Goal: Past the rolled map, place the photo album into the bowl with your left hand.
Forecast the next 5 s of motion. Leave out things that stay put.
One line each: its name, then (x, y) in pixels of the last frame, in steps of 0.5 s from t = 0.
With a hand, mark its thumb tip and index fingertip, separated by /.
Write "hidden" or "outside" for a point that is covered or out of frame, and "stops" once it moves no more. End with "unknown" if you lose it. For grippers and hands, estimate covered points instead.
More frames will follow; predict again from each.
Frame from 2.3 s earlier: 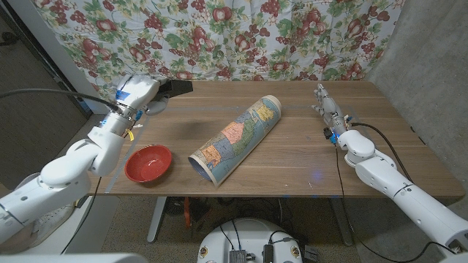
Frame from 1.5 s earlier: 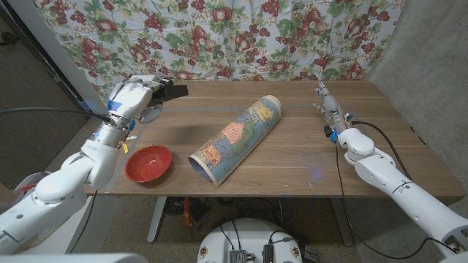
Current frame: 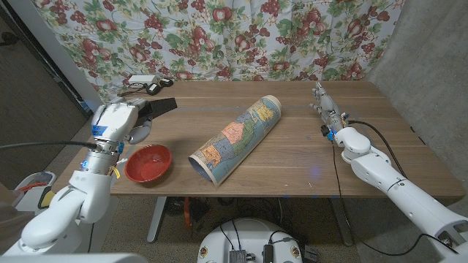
black photo album: (153, 111) (150, 116) (146, 119) (141, 122) (135, 126) (133, 128) (133, 130) (137, 134) (139, 137) (140, 141) (140, 144)
left robot hand: (148, 119)/(148, 102) (145, 124)/(144, 107) (142, 128)/(139, 110) (137, 131)/(134, 113) (131, 134)/(129, 118) (128, 137)/(128, 120) (128, 138)/(129, 122) (131, 141)/(133, 125) (132, 144)/(136, 129) (133, 148)/(137, 132) (133, 151)/(138, 135)

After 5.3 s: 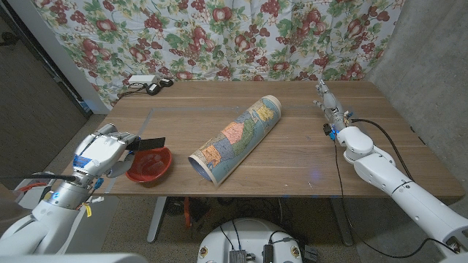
black photo album: (140, 146) (137, 146) (138, 148) (139, 150) (140, 153) (139, 154) (136, 151) (132, 150) (135, 152) (138, 155) (140, 156)
left robot hand: (133, 153)/(138, 137) (129, 152)/(135, 137) (129, 154)/(136, 139) (130, 157)/(138, 142) (131, 161)/(140, 145) (130, 161)/(139, 145) (127, 157)/(135, 142) (123, 155)/(132, 140) (125, 158)/(135, 142) (128, 160)/(138, 145) (129, 162)/(140, 146)

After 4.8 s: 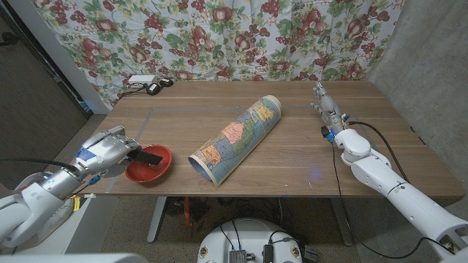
robot's left hand: (132, 150) (131, 151) (132, 154) (135, 158) (135, 161) (134, 159) (131, 157) (130, 157) (130, 158) stops

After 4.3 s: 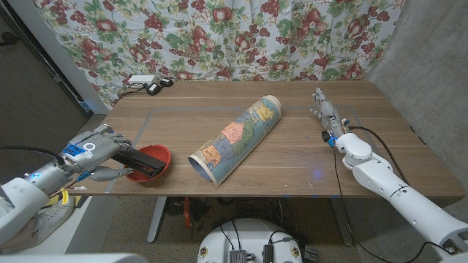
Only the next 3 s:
left robot hand: (134, 170)/(132, 144) (135, 169)/(134, 144) (137, 168)/(135, 145) (138, 167)/(136, 145) (143, 160)/(139, 137) (149, 152)/(142, 129) (153, 147)/(144, 123)

